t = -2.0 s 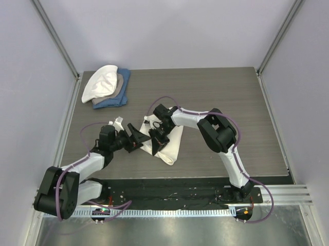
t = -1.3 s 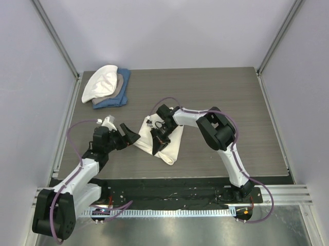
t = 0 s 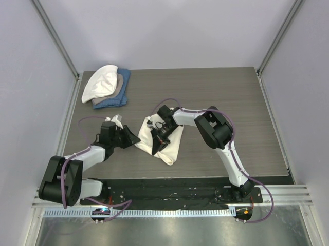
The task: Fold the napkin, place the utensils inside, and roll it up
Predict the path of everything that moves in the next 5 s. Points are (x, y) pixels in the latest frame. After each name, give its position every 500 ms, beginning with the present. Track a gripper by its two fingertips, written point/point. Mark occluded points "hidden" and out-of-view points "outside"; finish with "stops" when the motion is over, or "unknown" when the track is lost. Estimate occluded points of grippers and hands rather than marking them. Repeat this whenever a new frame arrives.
white folded napkin: (162, 137) (161, 134) (157, 128) (156, 128) (156, 128) (156, 129) (156, 131) stops
robot's left gripper: (136, 141)/(139, 139) (139, 138)/(139, 138) (136, 139)/(136, 139) (136, 140)/(136, 140) (135, 140)/(136, 140) (135, 140)/(135, 140) (134, 139)/(134, 139) stops
robot's right gripper: (154, 155)/(154, 156) (154, 150)/(159, 149) (166, 149)/(174, 141) (163, 147)/(171, 138) (161, 154)/(167, 144) (167, 151)/(170, 146) (165, 157)/(165, 156) (161, 159)/(161, 159) (160, 157)/(163, 154) (150, 169)/(154, 163) (160, 163)/(164, 158)

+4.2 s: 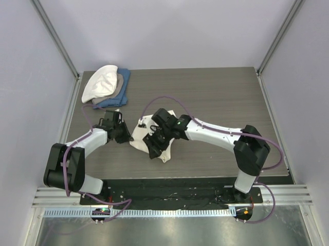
robot's left gripper: (132, 139)/(132, 139) (132, 139)/(132, 139) (132, 140)/(132, 140) (132, 140)/(132, 140) (133, 140)/(133, 140) (133, 140)/(133, 140) (126, 139)/(136, 135) (126, 148)/(135, 143) (126, 148)/(131, 144) (129, 145)/(130, 145) (130, 144)/(130, 143)
robot's right gripper: (151, 158)/(155, 152) (157, 166)/(161, 161) (162, 163)/(166, 158) (145, 157)/(150, 148) (143, 153)/(147, 142) (144, 149)/(146, 144) (145, 151)/(146, 149) (143, 155)/(144, 154) (143, 155)/(144, 154) (142, 155)/(144, 153) (141, 155)/(147, 144)

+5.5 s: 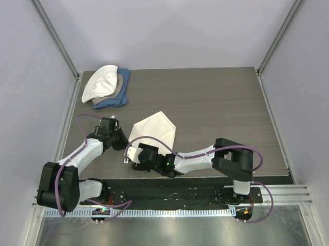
robot's left gripper: (130, 145)/(131, 145) (130, 146)/(131, 145) (129, 145)/(132, 143) (120, 146)/(131, 140) (122, 150)/(130, 145) (128, 148)/(130, 147) (130, 146)/(130, 146) (132, 145)/(132, 145) (132, 145)/(132, 145) (130, 144)/(134, 142) (120, 141)/(129, 137)
robot's right gripper: (142, 161)/(146, 148) (141, 158)/(145, 148) (140, 153)/(142, 149) (141, 155)/(141, 154) (142, 156)/(142, 155) (142, 155)/(142, 155) (142, 151)/(146, 147) (145, 162)/(149, 149) (149, 157)/(152, 146) (148, 154)/(149, 151) (145, 156)/(146, 155)

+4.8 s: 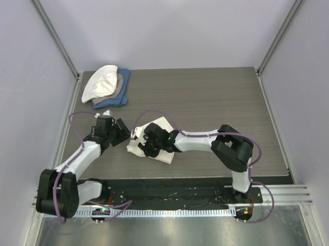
robot's left gripper: (123, 139)/(132, 134) (122, 144)/(129, 141) (128, 141)/(133, 139) (133, 142)/(133, 142) (134, 142)/(134, 141) (134, 141)/(134, 141) (134, 141)/(134, 141) (124, 137)/(133, 132) (125, 143)/(133, 139) (131, 143)/(133, 141) (132, 142)/(134, 141)
robot's right gripper: (146, 155)/(147, 153) (145, 156)/(146, 156) (146, 156)/(147, 155) (147, 155)/(147, 155) (151, 149)/(157, 143) (146, 159)/(151, 146) (151, 156)/(153, 149) (151, 154)/(152, 152) (151, 155)/(152, 153) (150, 157)/(152, 152) (147, 157)/(153, 145)

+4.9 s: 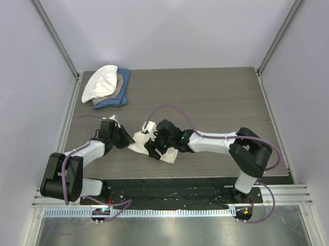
robot's left gripper: (132, 142)/(134, 141) (133, 142)/(134, 141) (132, 142)/(134, 141) (130, 142)/(137, 138) (124, 141)/(133, 136) (127, 146)/(133, 143) (133, 147)/(133, 147) (133, 146)/(133, 146) (133, 146)/(133, 146) (128, 146)/(136, 142) (125, 144)/(133, 139)
robot's right gripper: (149, 156)/(155, 145) (146, 159)/(149, 146) (146, 155)/(149, 144) (147, 150)/(148, 147) (147, 154)/(148, 151) (147, 155)/(148, 153) (147, 154)/(149, 152) (146, 155)/(151, 142) (148, 156)/(152, 143) (151, 150)/(152, 148) (150, 152)/(151, 151)

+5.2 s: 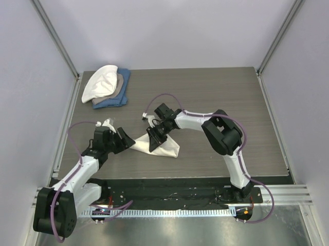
robot's left gripper: (126, 145)/(134, 141) (131, 142)/(134, 140) (134, 140)/(134, 140) (134, 140)/(134, 140) (134, 140)/(135, 140) (129, 140)/(137, 135) (128, 140)/(136, 135) (132, 142)/(137, 139) (137, 140)/(137, 140) stops
robot's right gripper: (151, 151)/(152, 150) (151, 151)/(152, 151) (151, 146)/(157, 140) (148, 153)/(153, 139) (153, 153)/(156, 142) (154, 150)/(155, 147) (153, 149)/(155, 147) (154, 151)/(155, 150) (153, 147)/(159, 143) (150, 147)/(157, 134) (153, 152)/(158, 140)

